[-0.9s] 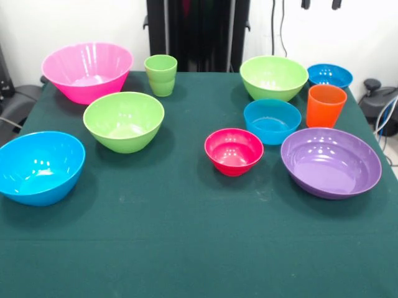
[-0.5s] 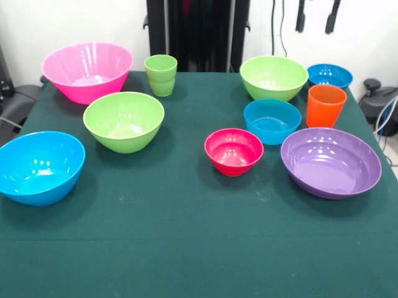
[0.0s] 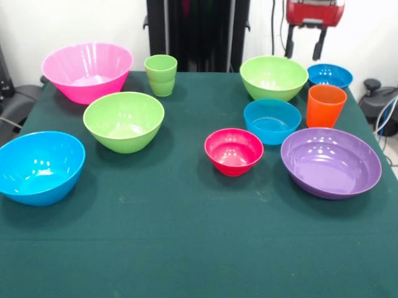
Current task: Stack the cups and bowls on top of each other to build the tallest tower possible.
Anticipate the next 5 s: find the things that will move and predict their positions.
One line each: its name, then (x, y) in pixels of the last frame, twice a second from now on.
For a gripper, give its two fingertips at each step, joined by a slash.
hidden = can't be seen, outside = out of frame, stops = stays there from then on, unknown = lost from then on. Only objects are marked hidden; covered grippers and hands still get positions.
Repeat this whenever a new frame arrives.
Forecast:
gripper: (315, 61)/(294, 59) (304, 73)/(285, 70) (296, 77)/(277, 75) (286, 85)/(268, 82) (276, 87)/(258, 84) (254, 83)/(236, 81) (230, 78)/(211, 75) (227, 73)/(208, 71) (228, 73)/(209, 72) (217, 78)/(198, 78) (202, 81)/(183, 81)

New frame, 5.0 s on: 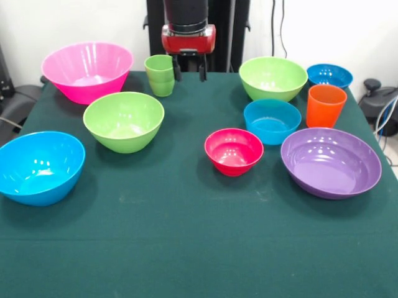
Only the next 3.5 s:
gripper: (202, 81)/(183, 81) (199, 82)/(180, 82) (190, 76)/(171, 76) (174, 60)/(154, 59) (170, 57)/(150, 56) (164, 62)/(143, 61) (152, 63)/(131, 61) (123, 56)/(103, 53)

